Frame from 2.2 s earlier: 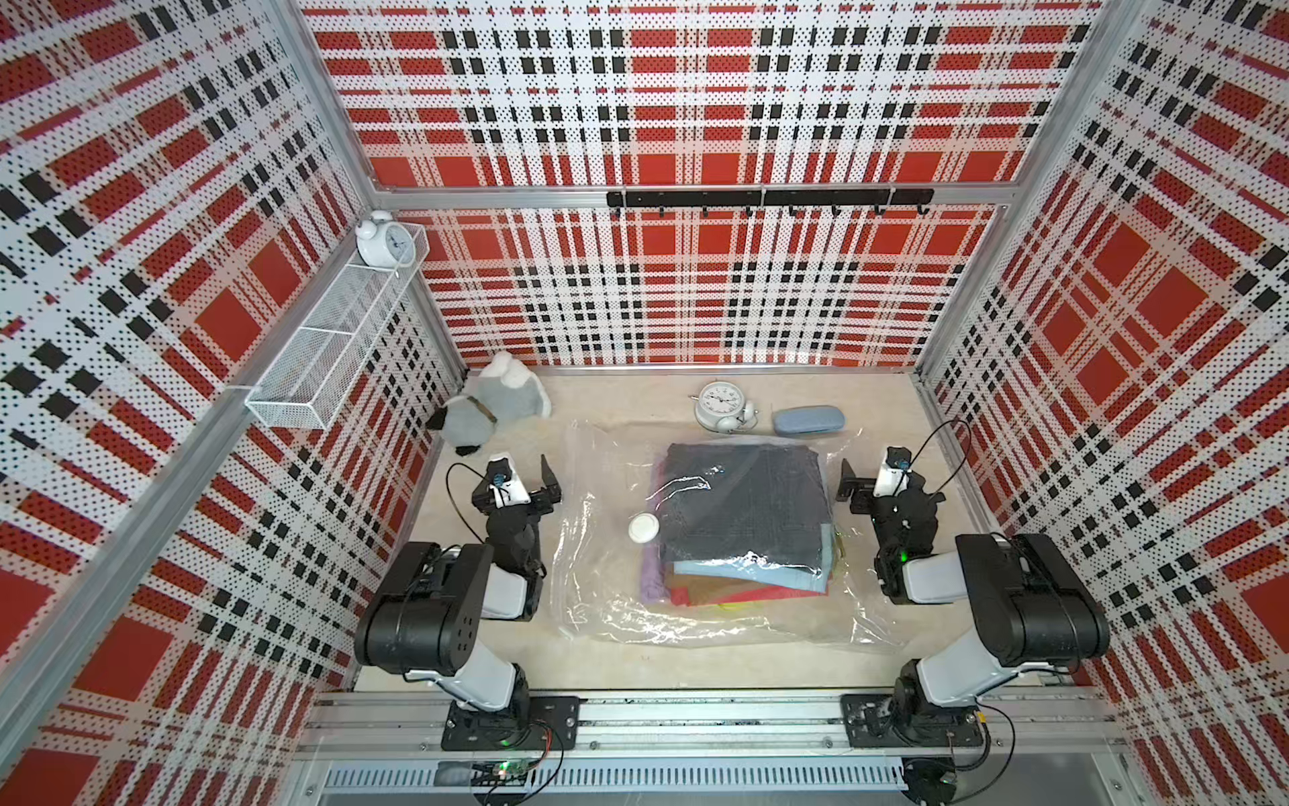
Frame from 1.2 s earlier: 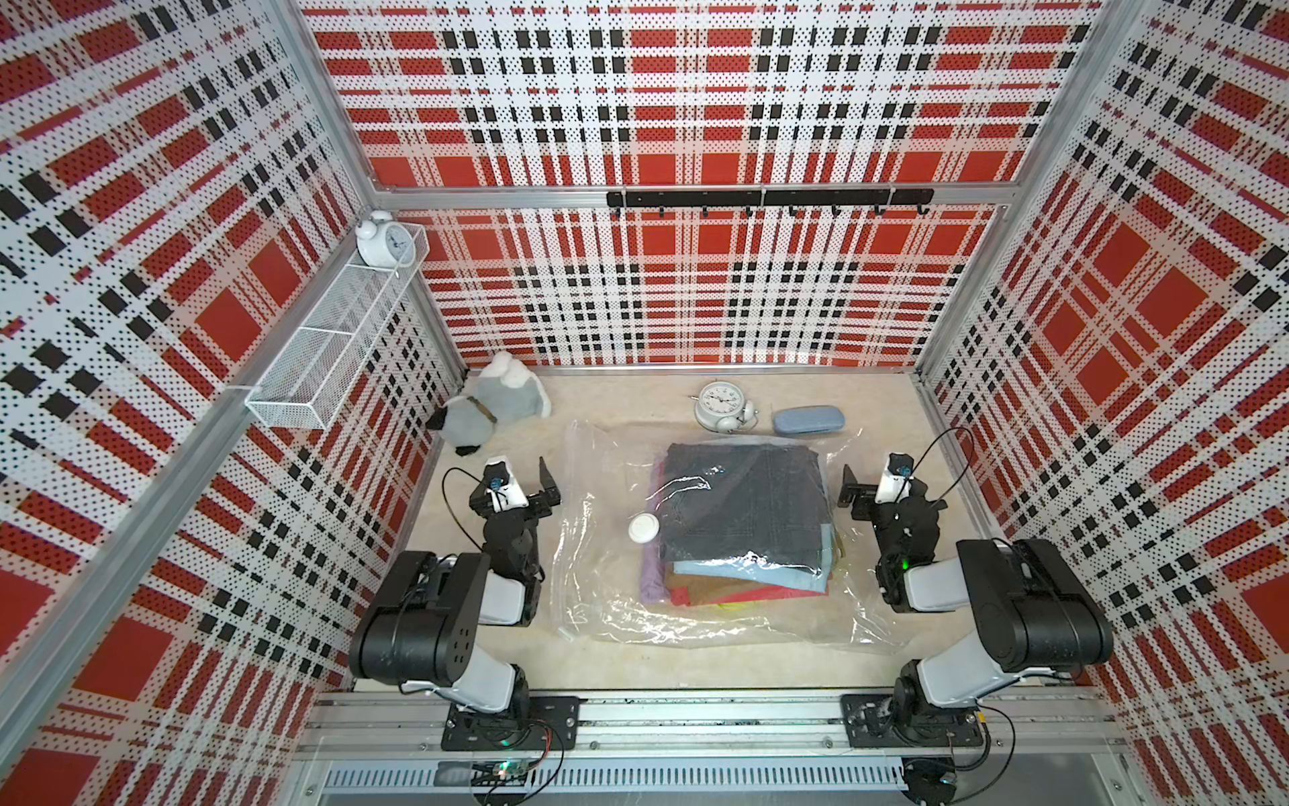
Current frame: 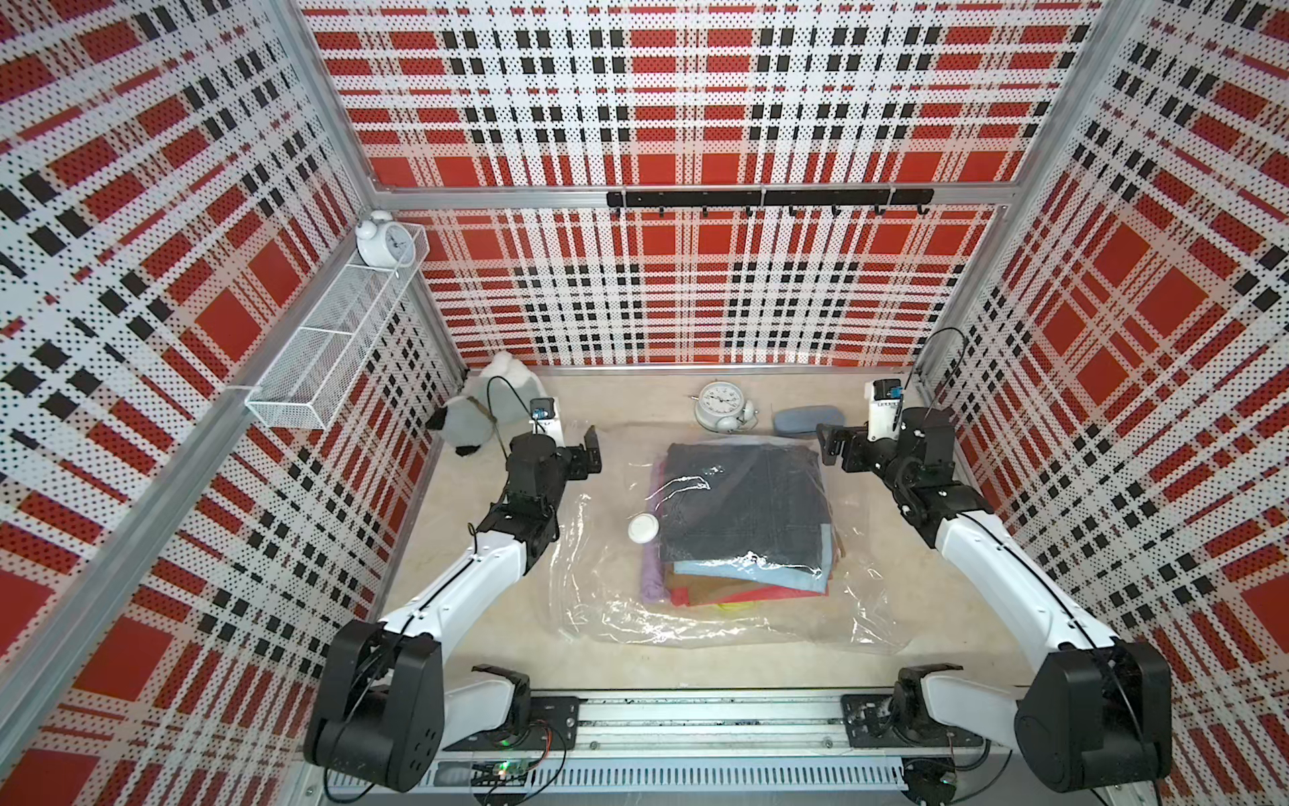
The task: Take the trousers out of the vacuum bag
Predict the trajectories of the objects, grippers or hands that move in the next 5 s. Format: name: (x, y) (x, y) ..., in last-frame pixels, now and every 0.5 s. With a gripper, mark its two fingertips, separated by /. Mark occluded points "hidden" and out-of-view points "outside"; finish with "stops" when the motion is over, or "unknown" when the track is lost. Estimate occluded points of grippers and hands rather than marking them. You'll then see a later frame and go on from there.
clear vacuum bag with clothes: (721, 534) (721, 534) (722, 533) (727, 528) (735, 520) (752, 510) (784, 504) (813, 498) stops
dark grey folded trousers: (743, 504) (743, 504) (743, 504) (744, 503) (750, 500) (772, 494) (809, 488) (843, 482) stops
robot's left gripper: (540, 432)/(592, 430) (539, 465)/(588, 457) (561, 487)/(599, 481) (603, 488)/(609, 488) (630, 463)/(632, 463) (660, 445)/(662, 445) (698, 439)/(700, 439) (725, 418)/(727, 419) (716, 412)/(729, 417) (637, 388)/(665, 391) (561, 399)/(594, 394)
robot's right gripper: (817, 428)/(864, 426) (788, 460)/(829, 455) (783, 466)/(814, 463) (798, 459)/(799, 459) (811, 453)/(812, 453) (845, 440)/(847, 440) (883, 435)/(884, 435) (915, 424)/(917, 425) (915, 422)/(926, 426) (877, 400)/(917, 406) (736, 394)/(774, 386)

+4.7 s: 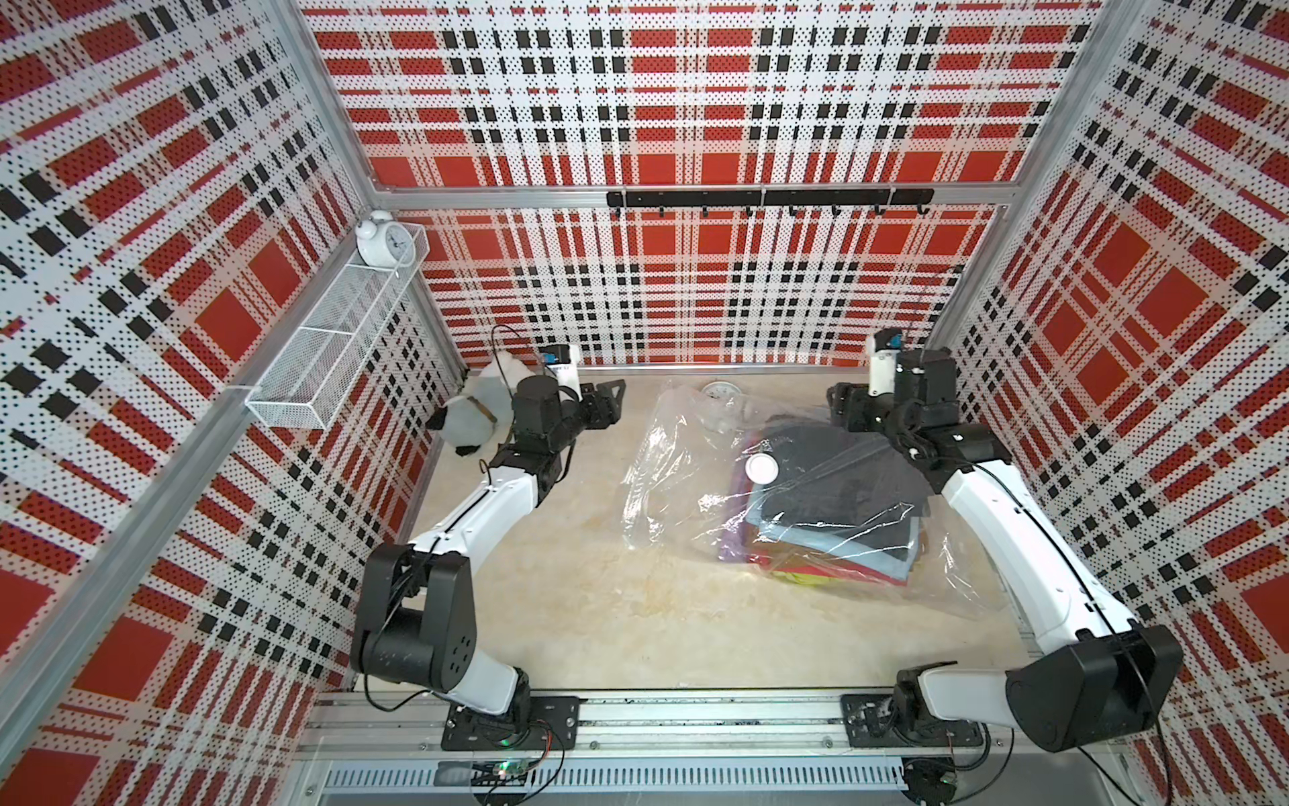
clear vacuum bag with clothes: (810, 496) (810, 496) (810, 496) (810, 500) (810, 501) (813, 502) (828, 513) (815, 518) (820, 517) stops
robot's left gripper: (595, 386)/(625, 384) (555, 409)/(588, 403) (546, 420)/(580, 414) (543, 425)/(577, 419) (544, 424)/(577, 418) (559, 421)/(592, 418) (590, 397)/(624, 399) (634, 417)/(671, 427) (640, 456)/(674, 467) (698, 489)/(724, 508) (732, 498)/(746, 504)
robot's right gripper: (829, 394)/(869, 393) (686, 406)/(722, 397) (648, 406)/(686, 396) (639, 428)/(675, 417) (688, 449)/(690, 448) (736, 448)/(737, 448) (784, 464)/(785, 464) (722, 463)/(723, 462) (716, 438)/(717, 438) (716, 424)/(717, 424) (714, 424)/(715, 423)

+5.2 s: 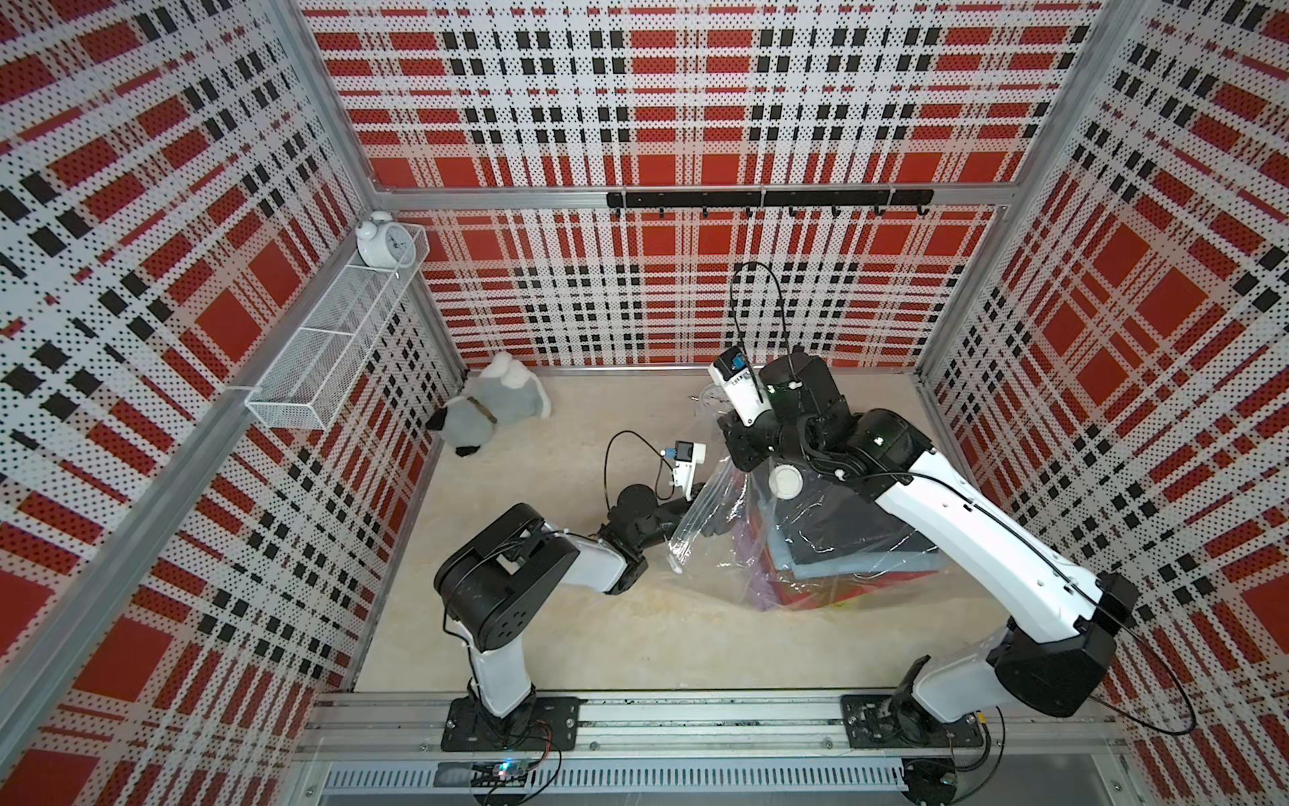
clear vacuum bag with clothes: (828, 516) (838, 518) (842, 518) (844, 519) (846, 519) (846, 517) (840, 513) (823, 507) (813, 504) stops
dark grey folded trousers: (848, 496) (854, 498) (856, 501) (856, 504) (855, 504) (853, 500) (840, 492) (814, 487) (797, 484) (794, 484) (777, 480)
robot's left gripper: (746, 490)/(757, 495) (767, 483)/(783, 484) (754, 490)/(776, 488) (759, 485)/(781, 484) (761, 485)/(783, 484) (774, 477)/(784, 476) (759, 453)/(761, 452) (724, 449)/(727, 448) (722, 451)/(726, 451) (735, 454)/(739, 454) (700, 456)/(703, 456)
robot's right gripper: (718, 423)/(719, 423) (742, 420)/(742, 419) (747, 420)/(748, 419) (753, 418)/(754, 417) (752, 417)/(753, 416) (750, 416)/(751, 415) (768, 398)/(769, 398) (759, 397)/(760, 397) (743, 397)/(744, 396) (715, 380)/(716, 379) (725, 377)/(726, 376)

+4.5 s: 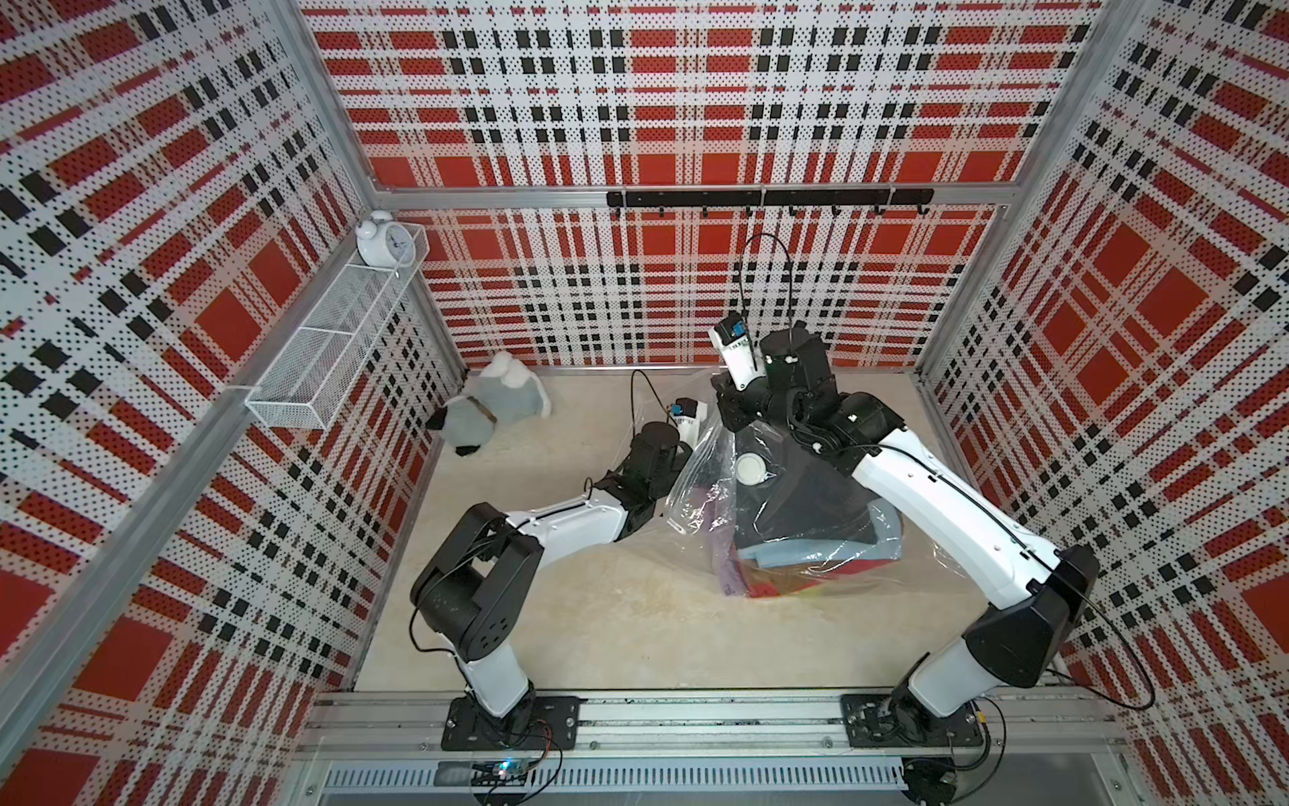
dark grey folded trousers: (794, 484) (777, 480) (760, 476) (749, 474) (749, 474) (749, 474) (749, 474) (749, 474) (740, 469) (690, 453) (619, 421)
robot's left gripper: (735, 454)/(738, 454) (700, 456)/(703, 456) (660, 446)/(670, 445) (645, 452)/(672, 449) (651, 471)/(681, 467) (665, 491)/(696, 487) (686, 494)/(709, 490) (693, 487)/(699, 486) (693, 466)/(698, 466) (651, 447)/(657, 447) (576, 396)/(583, 394)
robot's right gripper: (715, 380)/(716, 379) (725, 377)/(726, 376) (723, 395)/(724, 395) (723, 397)/(724, 396) (723, 396)/(724, 395) (722, 396)/(723, 396) (722, 396)/(723, 396) (727, 396)/(728, 396) (747, 397)/(748, 396) (766, 402)/(767, 402) (784, 416)/(785, 416)

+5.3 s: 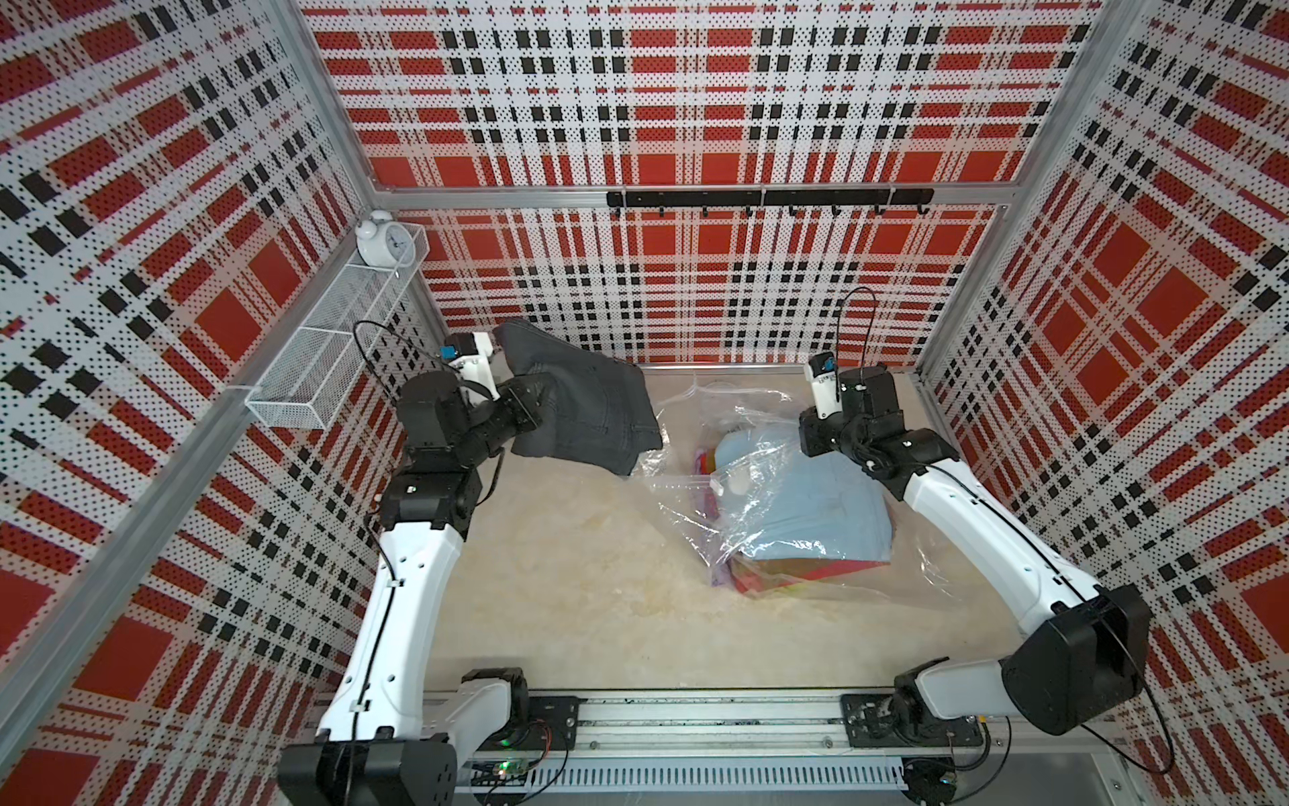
dark grey folded trousers: (578, 399) (562, 408) (566, 427) (562, 419) (568, 411) (577, 473) (580, 496) (572, 497) (563, 505) (558, 510) (563, 495)
robot's left gripper: (544, 379)/(549, 377) (528, 377)/(533, 374) (539, 405)/(543, 400) (539, 398)/(544, 393) (549, 390)/(553, 384) (561, 474)/(565, 469) (534, 508)/(550, 485) (504, 495)/(524, 471) (502, 495)/(518, 478) (551, 525)/(576, 510) (572, 514)/(596, 500)
robot's right gripper: (804, 416)/(805, 416) (835, 415)/(836, 415) stops

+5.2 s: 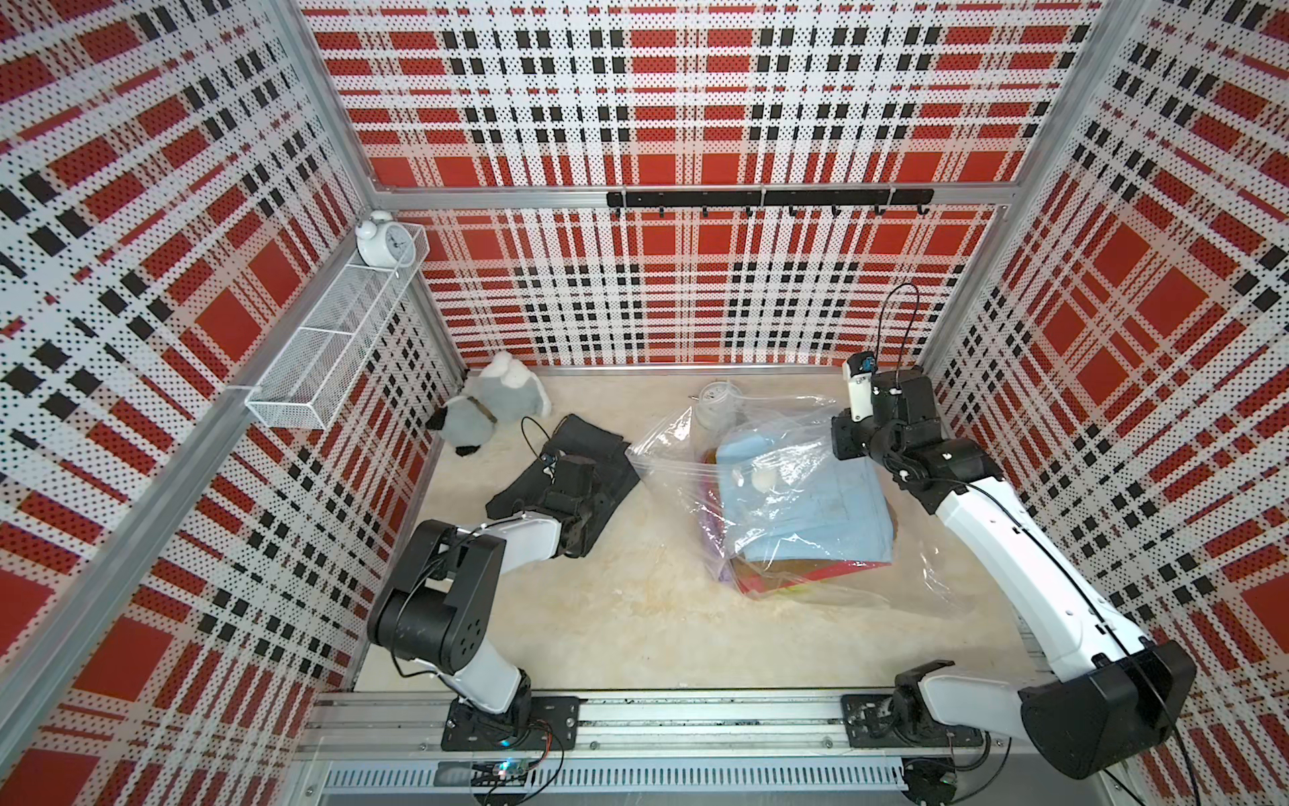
clear vacuum bag with clothes: (800, 498) (798, 496) (786, 490) (786, 490) (790, 488) (800, 478) (823, 465) stops
robot's left gripper: (581, 502)/(604, 488) (588, 472)/(619, 456) (607, 406)/(641, 397) (678, 418)/(708, 421) (709, 427)/(737, 436) (721, 427)/(746, 435) (725, 428)/(750, 436) (710, 423)/(739, 429) (674, 426)/(707, 428) stops
robot's right gripper: (844, 417)/(845, 417) (839, 420)/(865, 416) (843, 427)/(882, 423) (844, 473)/(885, 476) (852, 471)/(856, 472) (852, 452)/(853, 452) (878, 427)/(879, 427) (884, 424)/(910, 430) (817, 375)/(856, 371) (776, 385)/(814, 377) (792, 390)/(831, 381)

